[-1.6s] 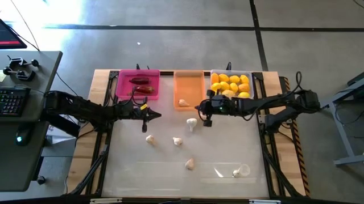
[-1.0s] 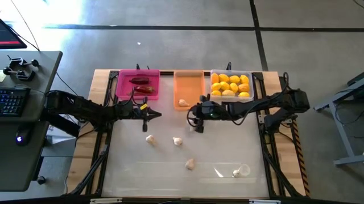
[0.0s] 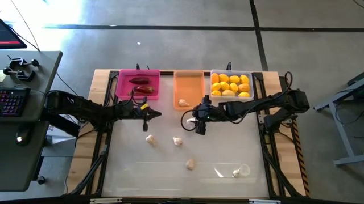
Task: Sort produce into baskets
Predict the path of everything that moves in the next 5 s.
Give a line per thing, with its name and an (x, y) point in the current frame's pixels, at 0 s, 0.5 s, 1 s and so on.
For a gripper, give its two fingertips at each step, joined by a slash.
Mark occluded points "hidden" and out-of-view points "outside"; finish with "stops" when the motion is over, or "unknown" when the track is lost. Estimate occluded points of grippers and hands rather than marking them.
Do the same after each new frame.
white garlic bulb: (192, 123) (192, 123) (192, 123) hidden hidden hidden hidden hidden hidden hidden (196, 100)
robot's right gripper: (191, 121)/(193, 112) (190, 129)/(192, 121) (189, 126)/(192, 116) (190, 124)/(192, 118) (192, 96)/(196, 93) (194, 96)/(198, 94) (193, 97)/(197, 95) (194, 99)/(198, 95) (190, 100)/(196, 94) (193, 119)/(198, 110) (200, 123)/(202, 114)

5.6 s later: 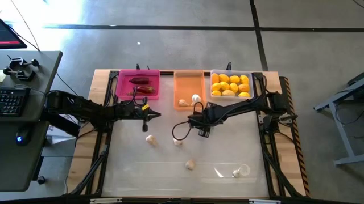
robot's right gripper: (204, 123)/(206, 115) (207, 121)/(214, 116) (211, 123)/(219, 120) (211, 127)/(218, 123) (206, 123)/(207, 121) (184, 100)/(186, 97) (194, 87)/(196, 86) (193, 91)/(197, 88) (192, 89)/(196, 85) (188, 99)/(189, 98) (188, 97)/(188, 97)

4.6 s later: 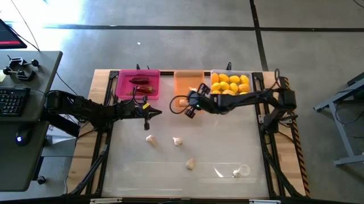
robot's left gripper: (162, 113)/(162, 113) (165, 119)/(165, 119) (161, 131)/(161, 131) (152, 132)/(150, 139) (151, 133)/(150, 142) (151, 133)/(151, 138) (168, 107)/(169, 110) (179, 93)/(179, 96) (183, 91)/(183, 94) stops
robot's right gripper: (189, 98)/(189, 97) (189, 97)/(189, 97) (191, 98)/(191, 98) (192, 97)/(192, 97) (192, 97)/(192, 97) (192, 100)/(192, 100) (190, 104)/(190, 104) (188, 100)/(188, 100) stops

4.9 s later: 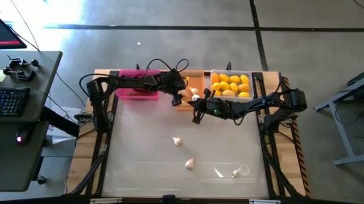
small garlic bulb: (177, 141) (177, 141) (177, 141) (177, 139) hidden hidden hidden hidden hidden (194, 83) (194, 83)
robot's left gripper: (182, 89)/(183, 96) (183, 91)/(184, 97) (170, 107)/(170, 114) (168, 113)/(167, 120) (168, 114)/(167, 121) (168, 112)/(168, 119) (168, 111)/(168, 118) (168, 110)/(168, 117) (168, 107)/(168, 114) (168, 103)/(169, 110) (168, 103)/(169, 110)
robot's right gripper: (188, 103)/(188, 103) (187, 111)/(187, 111) (182, 142)/(181, 134) (177, 146)/(176, 136) (179, 128)/(179, 124) (190, 87)/(192, 83) (193, 83)/(195, 79) (192, 82)/(195, 74) (197, 93)/(197, 92) (220, 135)/(220, 135) (233, 166)/(236, 164)

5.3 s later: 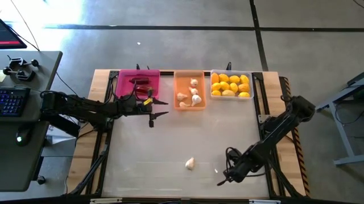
robot's left gripper: (168, 105)/(169, 112) (168, 105)/(169, 112) (169, 105)/(169, 112) (170, 109)/(169, 116) (170, 112)/(169, 119) (169, 112)/(169, 119) (169, 113)/(169, 119) (167, 116)/(166, 121) (162, 118)/(162, 119) stops
robot's right gripper: (234, 174)/(238, 172) (234, 173)/(239, 170) (232, 191)/(237, 188) outside (245, 202)/(250, 199) (248, 203)/(250, 202) (245, 198)/(245, 198) (225, 163)/(225, 163) (201, 124)/(201, 124) (187, 96)/(187, 96) (187, 88)/(187, 88)

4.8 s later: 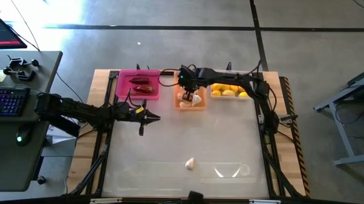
robot's right gripper: (187, 89)/(187, 89) (187, 90)/(189, 87) (187, 106)/(187, 106) (191, 148)/(191, 148) (190, 166)/(192, 157) (190, 168)/(191, 157) (193, 162)/(194, 156) (185, 125)/(185, 121) (183, 86)/(184, 83) (183, 83)/(185, 80) (180, 84)/(183, 78)

